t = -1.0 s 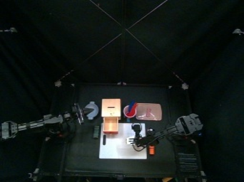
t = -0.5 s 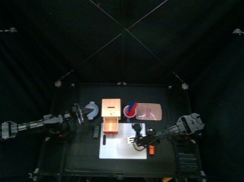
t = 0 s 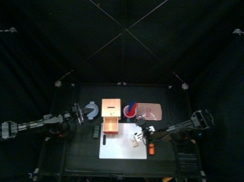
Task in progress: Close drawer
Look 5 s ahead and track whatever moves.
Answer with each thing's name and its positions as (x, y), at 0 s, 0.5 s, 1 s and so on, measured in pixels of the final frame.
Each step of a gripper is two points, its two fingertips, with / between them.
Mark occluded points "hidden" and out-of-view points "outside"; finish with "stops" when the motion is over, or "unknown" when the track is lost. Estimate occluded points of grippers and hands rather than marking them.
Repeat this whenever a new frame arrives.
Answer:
left gripper: (94, 110)/(94, 109) (96, 111)/(96, 109) (97, 113)/(97, 112) (98, 113)/(98, 112) (98, 113)/(98, 112) (98, 113)/(98, 112) (100, 106)/(100, 105) (105, 100)/(105, 98) (111, 97)/(111, 96) (112, 100)/(112, 99) (112, 101)/(113, 100)
right gripper: (134, 135)/(143, 130) (138, 128)/(144, 120) (136, 125)/(140, 116) (135, 126)/(138, 117) (136, 125)/(138, 117) (137, 124)/(137, 118) (134, 126)/(134, 123) (129, 131)/(129, 130) (121, 137)/(122, 136) (115, 140)/(115, 139) (111, 139)/(111, 138)

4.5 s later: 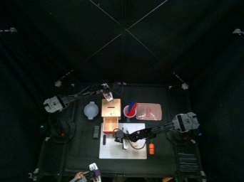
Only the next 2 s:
wooden drawer with red front: (111, 125) (111, 125) (111, 124) (111, 118) (111, 112)
right gripper: (114, 141)/(115, 139) (111, 139)/(111, 138) (107, 138)/(108, 136) (106, 132)/(107, 130) (106, 125)/(106, 123)

